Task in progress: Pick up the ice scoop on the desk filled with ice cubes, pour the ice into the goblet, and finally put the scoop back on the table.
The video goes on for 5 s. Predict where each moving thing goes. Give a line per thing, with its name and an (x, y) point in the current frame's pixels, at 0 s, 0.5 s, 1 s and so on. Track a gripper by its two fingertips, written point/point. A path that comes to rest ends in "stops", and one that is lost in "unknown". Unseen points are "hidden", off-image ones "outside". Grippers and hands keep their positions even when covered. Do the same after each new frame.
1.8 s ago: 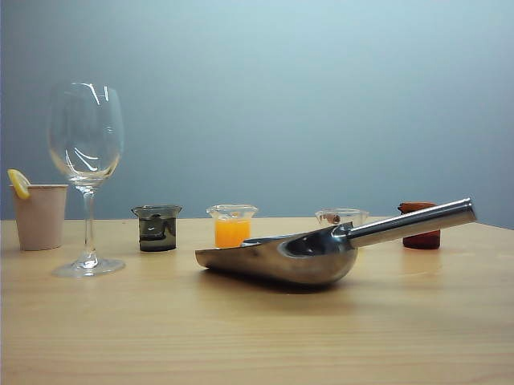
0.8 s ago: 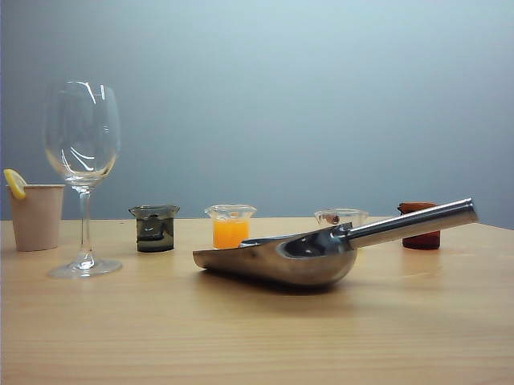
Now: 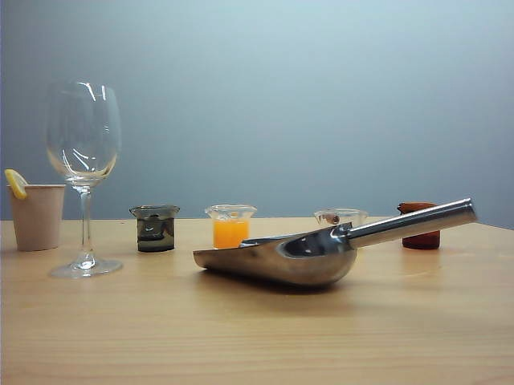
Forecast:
robot's right gripper: outside outside (434, 31)/(436, 34) (365, 81)/(426, 167) (393, 156)/(450, 238) (378, 169)/(425, 244) (396, 172)/(445, 238) (379, 178)/(418, 241) (402, 174)/(440, 234) (389, 170)/(425, 231) (379, 176)/(419, 243)

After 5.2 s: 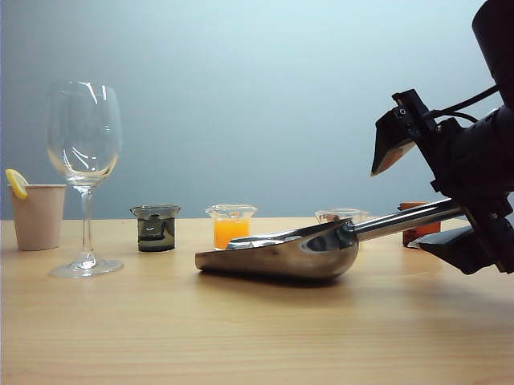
metal ice scoop: (323, 244) (323, 244) (323, 244) (323, 244) (323, 244) (323, 244) (321, 241) (319, 239) (314, 242) (317, 240) (313, 213)
robot's right gripper: (378, 178)/(419, 246) (366, 188)/(409, 257) (362, 182)/(405, 254) (371, 184)/(410, 257) (372, 197)/(397, 251) (377, 207)/(393, 241) (381, 216)/(390, 236) (381, 218)/(387, 229) (377, 223)/(382, 235) (375, 224)/(379, 235) (374, 203)/(376, 214)

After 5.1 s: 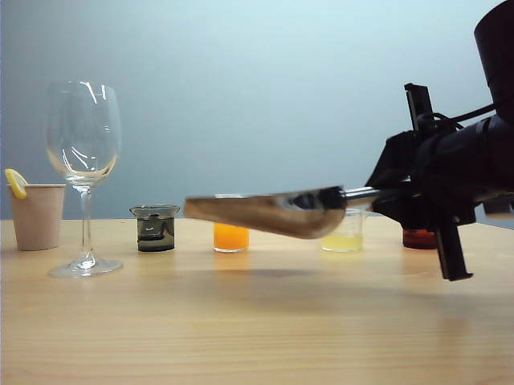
metal ice scoop: (312, 208) (293, 178) (277, 123) (250, 61) (236, 36) (231, 36) (220, 33) (207, 37) (200, 43) (203, 47) (205, 45)
robot's left gripper: outside outside outside outside (33, 11)/(33, 11) (5, 15)/(5, 15) (9, 11)/(9, 11) stops
robot's right gripper: (370, 198)/(372, 209) (354, 180)/(354, 191) (341, 134)/(341, 144) (305, 69)/(304, 79) (292, 42)/(293, 52) (289, 42)/(290, 51) (280, 42)/(281, 51) (264, 42)/(266, 51) (258, 42)/(260, 52) (258, 43)/(261, 53) (257, 36)/(260, 46)

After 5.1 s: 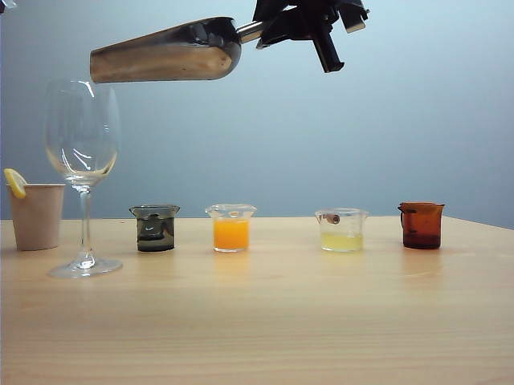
metal ice scoop: (206, 45) (200, 46) (202, 48) (205, 48) (206, 48) (206, 47) (208, 45) (208, 36) (208, 35) (212, 26) (230, 7)
clear ice cubes: hidden hidden (97, 85) (85, 101) (84, 115) (82, 139) (79, 141) (80, 146) (81, 144) (81, 133) (82, 135)
robot's right gripper: (257, 37)/(261, 46) (251, 35)/(254, 45) (252, 36)/(256, 45) (256, 37)/(260, 46) (256, 37)/(260, 46) (256, 36)/(260, 46) (257, 36)/(261, 45) (256, 19)/(260, 29) (255, 22)/(259, 31) (255, 22)/(259, 31) outside/(284, 3)

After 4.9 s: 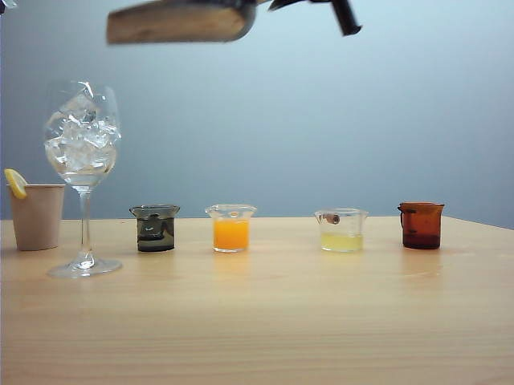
metal ice scoop: (220, 8) (298, 12) (351, 81) (423, 145) (503, 164) hidden hidden (512, 205) (512, 218) (512, 224) (512, 228)
robot's right gripper: outside/(277, 7) outside/(350, 6) (377, 75)/(384, 84) (470, 122)/(478, 130) outside outside outside outside outside outside outside

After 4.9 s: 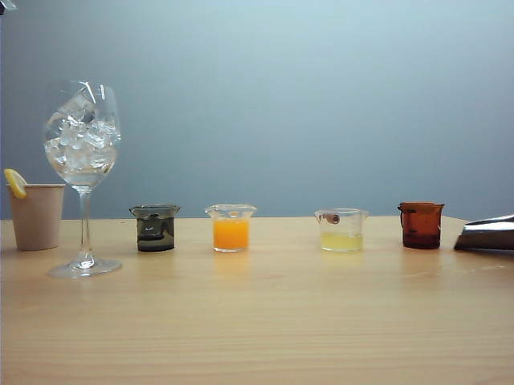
robot's left gripper: (9, 15)/(9, 15) (9, 15)/(9, 15) (12, 13)/(12, 13) outside outside outside outside outside outside outside outside
robot's right gripper: outside outside outside outside outside (468, 49)/(471, 49) (472, 40)/(477, 41) stops

